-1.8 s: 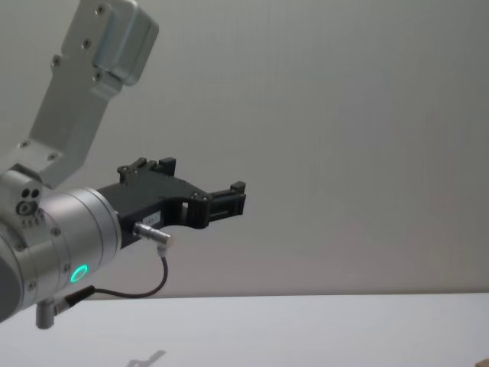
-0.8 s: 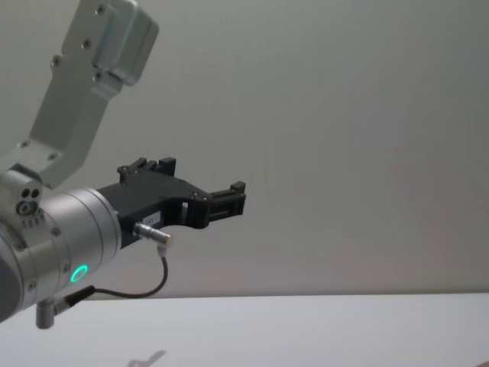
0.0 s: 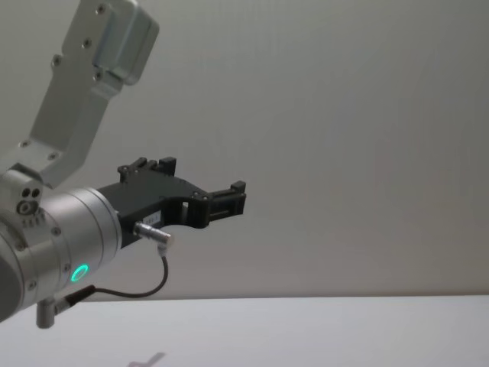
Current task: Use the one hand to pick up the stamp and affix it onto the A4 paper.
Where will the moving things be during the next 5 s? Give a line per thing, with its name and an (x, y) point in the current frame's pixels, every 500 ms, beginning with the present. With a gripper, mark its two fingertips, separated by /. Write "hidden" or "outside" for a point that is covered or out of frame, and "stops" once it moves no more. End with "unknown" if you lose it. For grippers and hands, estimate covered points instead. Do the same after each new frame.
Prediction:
wooden block stamp: hidden (484, 352) (449, 301) (393, 325) (374, 354) (364, 363) (358, 365) (359, 365) (359, 341) (390, 319) (443, 309)
right gripper: outside (487, 358)/(487, 349) (437, 300)/(458, 293) (382, 326)/(403, 319) (363, 360)/(384, 355) outside outside outside (347, 326)/(368, 320) outside outside

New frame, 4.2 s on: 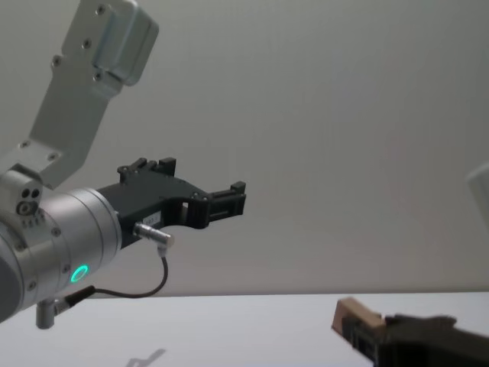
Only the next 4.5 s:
wooden block stamp: (358, 324) (411, 315) (464, 306) hidden hidden hidden hidden (484, 360) stops
right gripper: (347, 326)/(368, 320) outside outside outside outside outside outside outside outside (470, 365)/(487, 358)

